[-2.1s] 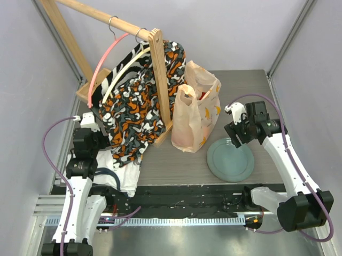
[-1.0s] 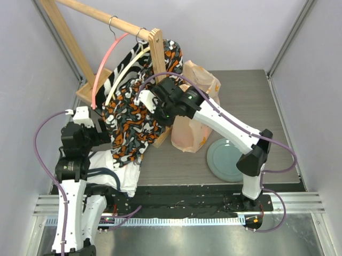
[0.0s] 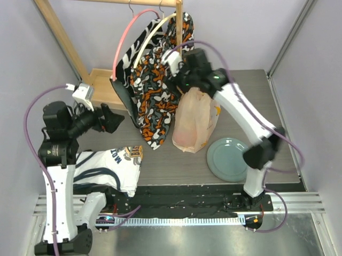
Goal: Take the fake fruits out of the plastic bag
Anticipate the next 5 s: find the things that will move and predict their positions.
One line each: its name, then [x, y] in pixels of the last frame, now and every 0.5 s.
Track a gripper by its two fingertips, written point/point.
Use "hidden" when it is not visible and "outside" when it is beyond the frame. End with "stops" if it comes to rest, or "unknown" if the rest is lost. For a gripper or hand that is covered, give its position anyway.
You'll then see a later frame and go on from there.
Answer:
banana-print plastic bag: [196, 111] [196, 109] [196, 109] [196, 109] [196, 109] [196, 109] [211, 76] [218, 105] [221, 111] [221, 112] [221, 107]
robot's left gripper: [108, 111]/[125, 116] [172, 86]/[182, 99] [186, 86]/[200, 86] [187, 86]/[200, 88] [198, 93]/[209, 95] [206, 97]/[206, 97] [195, 53]/[195, 53] [186, 120]/[186, 120] [185, 121]/[188, 124] [189, 118]/[189, 118] [187, 114]/[187, 114]
robot's right gripper: [170, 91]/[179, 79] [212, 59]/[230, 48] [195, 78]/[208, 67] [192, 70]/[205, 59] [190, 72]/[201, 62] [194, 68]/[195, 67] [256, 31]/[256, 31] [250, 117]/[250, 117] [246, 109]/[262, 102] [212, 115]/[214, 113] [229, 103]/[236, 99]

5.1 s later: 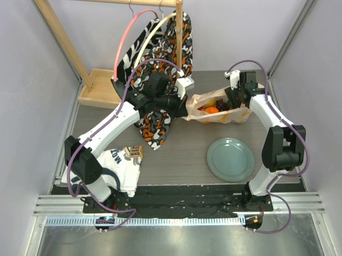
red berry bunch with green leaf: hidden [232, 110] [230, 104] [225, 98] [221, 116] [222, 134] [234, 149] [242, 153] [242, 157] [240, 162] [240, 162]
yellow fake lemon: [209, 105] [210, 104] [210, 102] stops
robot's left gripper: [188, 114]/[188, 114] [190, 114]/[190, 114] [192, 112]/[192, 112] [199, 100]/[199, 100] [200, 97]/[200, 97] [189, 92]/[189, 92] [190, 96]/[190, 96] [190, 99]/[190, 99] [190, 99]/[190, 99] stops
robot's right gripper: [232, 105]/[241, 100] [236, 105]/[246, 100] [236, 101]/[237, 101] [228, 90]/[229, 89] [228, 54]/[229, 53] [220, 130]/[221, 129] [232, 141]/[233, 140] [238, 146]/[239, 145] [239, 163]/[242, 153] [223, 110]/[235, 96] [219, 99]/[233, 89]

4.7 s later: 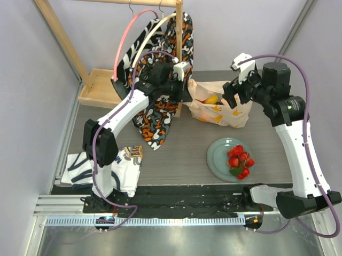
banana-print plastic bag: [219, 103] [218, 103] [219, 101] [223, 92] [223, 97] [223, 100] [223, 94] [227, 84] [228, 108] [230, 119] [230, 119]
robot's left gripper: [192, 100]/[192, 100] [191, 101]/[191, 101] [191, 98]/[192, 99] [200, 68]/[200, 68] [201, 66]/[202, 66] [206, 84]/[206, 84] [203, 81]/[203, 81] [207, 49]/[207, 49] [197, 104]/[197, 105] [197, 123]/[197, 123] [196, 115]/[196, 115]
robot's right gripper: [224, 95]/[239, 82] [219, 103]/[232, 94] [236, 101]/[238, 99] [251, 54]/[251, 54] [242, 51]/[264, 41] [231, 85]/[248, 75] [240, 83]/[240, 83] [258, 40]/[258, 40] [252, 118]/[257, 116] [239, 102]/[251, 93] [222, 121]/[224, 119]

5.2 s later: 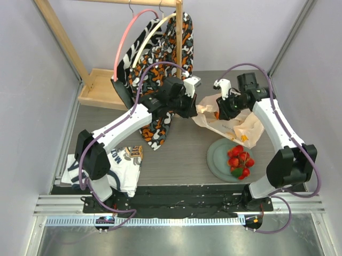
banana-print plastic bag: [229, 119] [226, 118] [225, 119] [223, 115] [225, 115] [228, 117] [225, 110] [226, 109] [226, 109] [225, 110] [227, 114]
fake orange: [221, 115] [220, 114] [220, 115] [219, 114] [224, 108] [224, 115] [217, 150] [223, 144] [228, 144] stops
robot's left gripper: [197, 114]/[197, 114] [197, 116]/[197, 116] [196, 119]/[196, 119] [196, 120]/[196, 120] [196, 120]/[196, 120] [198, 112]/[198, 112] [189, 105]/[189, 105] stops
robot's right gripper: [220, 118]/[222, 116] [224, 114]/[227, 112] [219, 124]/[233, 116] [217, 118]/[231, 110] [217, 114]/[228, 107] [214, 116]/[224, 105] [209, 154]/[213, 141] [216, 150]/[221, 137] [223, 150]/[230, 136] [211, 126]/[220, 109] [212, 119]/[215, 116]

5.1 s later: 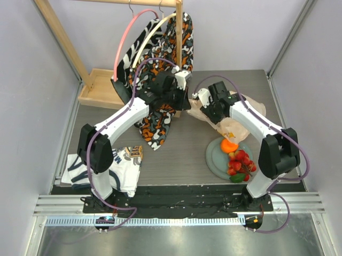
banana-print plastic bag: [228, 114] [226, 115] [223, 109] [221, 107] [218, 105] [217, 109] [217, 107] [216, 107] [216, 106] [215, 108] [213, 112]
yellow fake lemon: hidden hidden [218, 106] [217, 101] [215, 99] [211, 108] [204, 135] [210, 143] [216, 146] [218, 148] [218, 150]
robot's left gripper: [190, 107]/[190, 107] [190, 108]/[191, 108] [188, 119]/[188, 119] [191, 116]/[191, 116] [194, 113]/[194, 113] [196, 110]/[196, 110] [195, 108]/[195, 108] [190, 108]/[190, 108] [190, 109]/[190, 109] [190, 109]/[190, 109] [182, 113]/[182, 113]
robot's right gripper: [213, 121]/[216, 118] [215, 111]/[218, 108] [223, 110]/[234, 103] [214, 106]/[226, 99] [214, 102]/[223, 97] [215, 107]/[224, 100] [203, 128]/[206, 117] [218, 148]/[216, 136] [221, 149]/[219, 138] [210, 126]/[212, 107] [200, 109]/[205, 102]

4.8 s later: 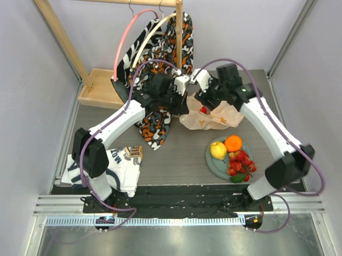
banana-print plastic bag: [213, 111] [213, 114] [206, 116] [207, 115] [206, 115] [205, 114] [207, 111] [210, 109] [210, 105] [207, 102] [205, 101]
red fake apple: [204, 110] hidden [203, 116] [202, 115] [196, 113] [194, 111] [199, 108] [204, 103] [211, 105] [212, 103] [207, 144]
robot's left gripper: [188, 112]/[188, 112] [185, 114]/[186, 114] [168, 131]/[168, 131] [177, 127]/[177, 127] [174, 135]/[174, 135] [176, 133]/[176, 133] [177, 132]/[177, 132] [187, 118]/[187, 118] [185, 98]/[186, 98] stops
robot's right gripper: [203, 104]/[209, 93] [203, 122]/[208, 116] [200, 121]/[212, 111] [199, 120]/[211, 110] [196, 111]/[206, 104] [187, 115]/[197, 108] [188, 111]/[194, 107] [201, 100]/[207, 94] [215, 112]/[223, 106] [214, 106]/[219, 97] [203, 150]/[201, 139]

